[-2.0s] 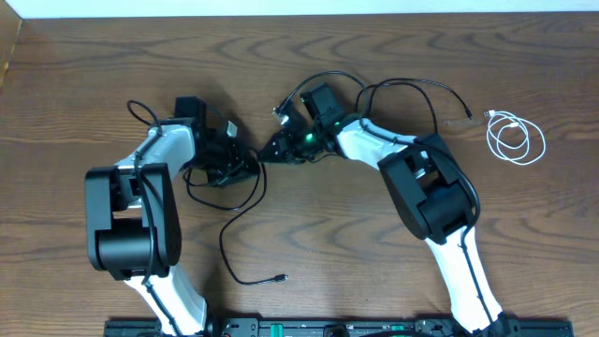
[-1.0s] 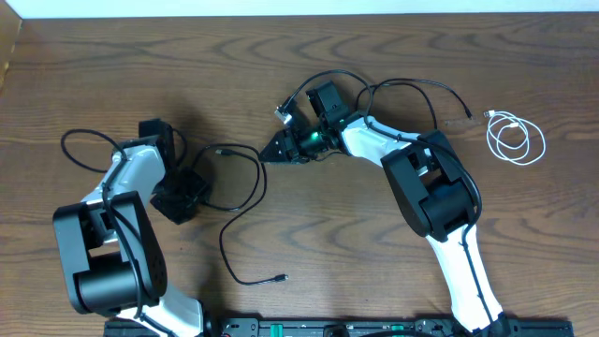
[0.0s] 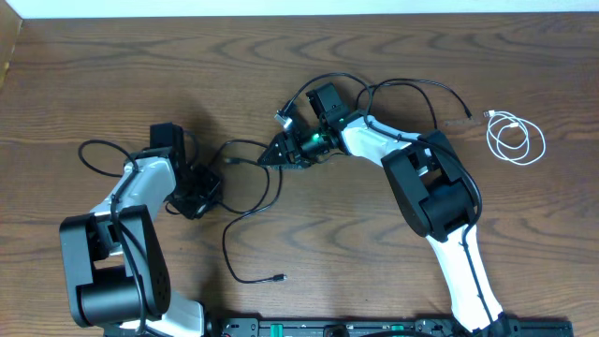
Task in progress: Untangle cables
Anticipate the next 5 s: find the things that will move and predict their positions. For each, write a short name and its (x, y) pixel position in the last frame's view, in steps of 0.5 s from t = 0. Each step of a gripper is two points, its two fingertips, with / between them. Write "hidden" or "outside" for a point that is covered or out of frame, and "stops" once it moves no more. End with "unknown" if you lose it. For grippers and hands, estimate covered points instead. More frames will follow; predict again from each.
black looped USB cable: (412, 105) (412, 105) (412, 105) (413, 107) (416, 111) (419, 114) (448, 97) (452, 94) stops
robot's left gripper: (219, 200)/(220, 199) (245, 189)/(246, 188) (246, 187)/(247, 186) (242, 167)/(242, 166) (221, 169)/(222, 168) (220, 169)/(221, 168) (220, 169)/(221, 168) (220, 169)/(221, 168) (217, 169)/(220, 166) (217, 169)/(220, 166) (213, 171)/(216, 168)
robot's right gripper: (261, 164)/(273, 168) (260, 165)/(273, 169) (258, 162)/(271, 165) (259, 162)/(271, 165) (301, 151)/(307, 155) (362, 150)/(382, 155) (420, 136)/(458, 133) (407, 124)/(447, 120) (322, 134)/(355, 134) (287, 172)/(308, 174) (262, 179)/(277, 181)

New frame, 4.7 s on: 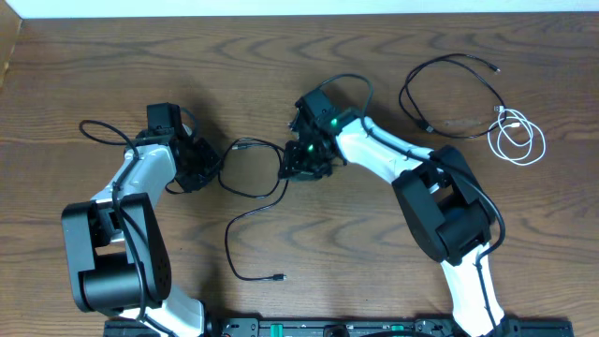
black cable with trailing plug: (255, 197) (246, 198) (243, 199) stops
robot's left gripper: (217, 169)/(220, 166) (213, 175)/(215, 172) (217, 172)/(219, 170) (221, 170)/(223, 168) (220, 167)/(222, 165) (208, 172)/(210, 170) (197, 175)/(199, 173) (194, 175)/(197, 173) (194, 176)/(197, 174) stops
robot's right gripper: (279, 177)/(290, 179) (260, 178)/(275, 180) (251, 168)/(265, 169) (250, 167)/(265, 168) (265, 169)/(282, 174) (275, 160)/(295, 156) (246, 186)/(246, 186) (247, 206)/(250, 204) (263, 198)/(265, 197) (252, 219)/(255, 218) (239, 200)/(242, 199)

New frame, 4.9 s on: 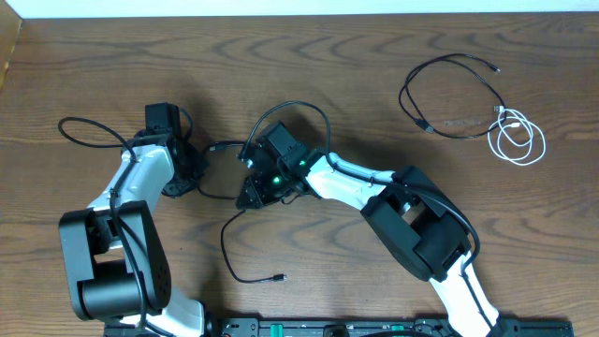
black cable with trailing plug: (241, 199) (241, 199) (241, 199) (242, 199) (246, 199) (251, 200) stops
robot's left gripper: (190, 177)/(193, 175) (190, 178)/(196, 173) (194, 180)/(200, 174) (199, 189)/(204, 184) (217, 187)/(218, 186) (232, 184)/(234, 183) (233, 183)/(234, 182) (234, 179)/(236, 178) (248, 173)/(249, 172) (235, 165)/(246, 158) (229, 166)/(242, 156)
robot's right gripper: (238, 204)/(242, 203) (237, 174)/(253, 169) (261, 163)/(288, 159) (272, 156)/(298, 155) (271, 161)/(292, 160) (256, 166)/(266, 170) (257, 169)/(267, 174) stops

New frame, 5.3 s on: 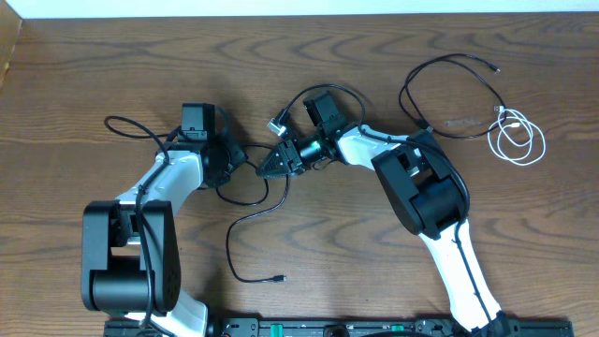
black cable with trailing plug: (250, 201) (250, 201) (247, 202) (247, 200) (248, 199) (254, 195) (262, 192) (266, 192) (268, 192) (272, 192) (278, 193)
robot's left gripper: (229, 165)/(242, 154) (223, 176)/(238, 163) (212, 171)/(227, 159) (212, 168)/(226, 157) (212, 165)/(226, 153) (226, 159)/(227, 159) (241, 160)/(242, 159) (242, 160)/(243, 159) (246, 161)/(247, 160) stops
robot's right gripper: (258, 173)/(263, 176) (258, 173)/(263, 176) (258, 173)/(263, 176) (258, 173)/(263, 176) (258, 173)/(263, 175) (258, 173)/(263, 175) (260, 170)/(261, 170) (275, 160)/(282, 162) (283, 159)/(299, 161) (288, 158)/(307, 158) (292, 158)/(313, 158)

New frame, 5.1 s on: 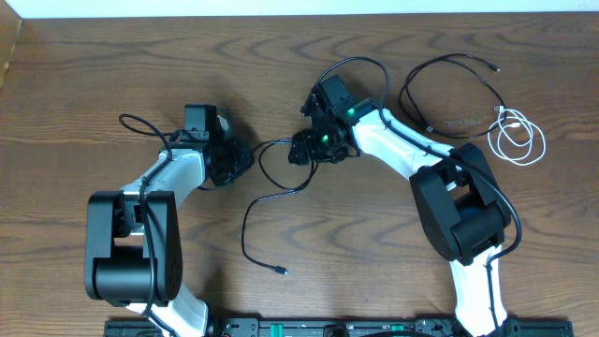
black cable with trailing plug: (279, 193) (272, 193) (272, 193) (271, 193) (256, 195) (250, 197) (247, 199) (245, 204) (251, 203) (258, 198) (258, 197)
robot's left gripper: (250, 160)/(251, 160) (259, 157)/(260, 156) (257, 171)/(258, 170) (263, 178)/(264, 177) (263, 178)/(264, 178) (263, 177)/(265, 177) (262, 177)/(263, 176) (262, 177)/(263, 176) (243, 164)/(244, 164) (221, 179)/(227, 175) (221, 181)/(227, 177)
robot's right gripper: (291, 159)/(312, 158) (283, 163)/(303, 160) (302, 161)/(330, 163) (284, 174)/(314, 176) (262, 174)/(274, 178) (271, 172)/(276, 173) (268, 166)/(274, 167) (256, 165)/(258, 164) (271, 158)/(271, 158) (261, 162)/(275, 155) (261, 162)/(278, 152)

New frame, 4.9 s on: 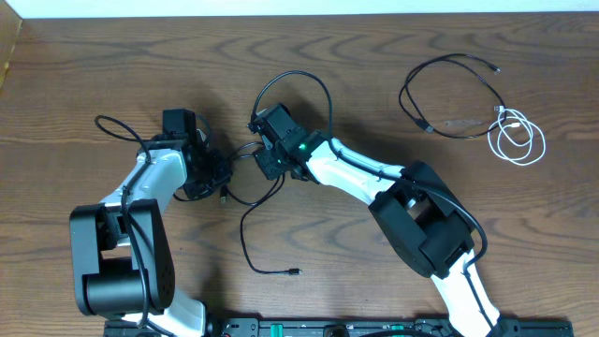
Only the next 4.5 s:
black cable with trailing plug: (258, 198) (256, 193) (246, 201) (238, 207) (237, 207) (234, 207) (242, 204) (252, 200) (255, 203) (257, 204)
robot's left gripper: (221, 181)/(227, 177) (224, 179)/(225, 179) (236, 171)/(238, 171) (239, 164)/(241, 163) (236, 165)/(238, 164) (233, 161)/(234, 160) (226, 163)/(227, 162) (220, 164)/(221, 163) stops
robot's right gripper: (260, 163)/(276, 154) (259, 163)/(278, 153) (254, 173)/(270, 167) (250, 182)/(258, 179) (250, 181)/(257, 179) (249, 179)/(250, 178) (265, 166)/(265, 166) (271, 165)/(271, 165) (267, 171)/(267, 171) (277, 159)/(277, 159)

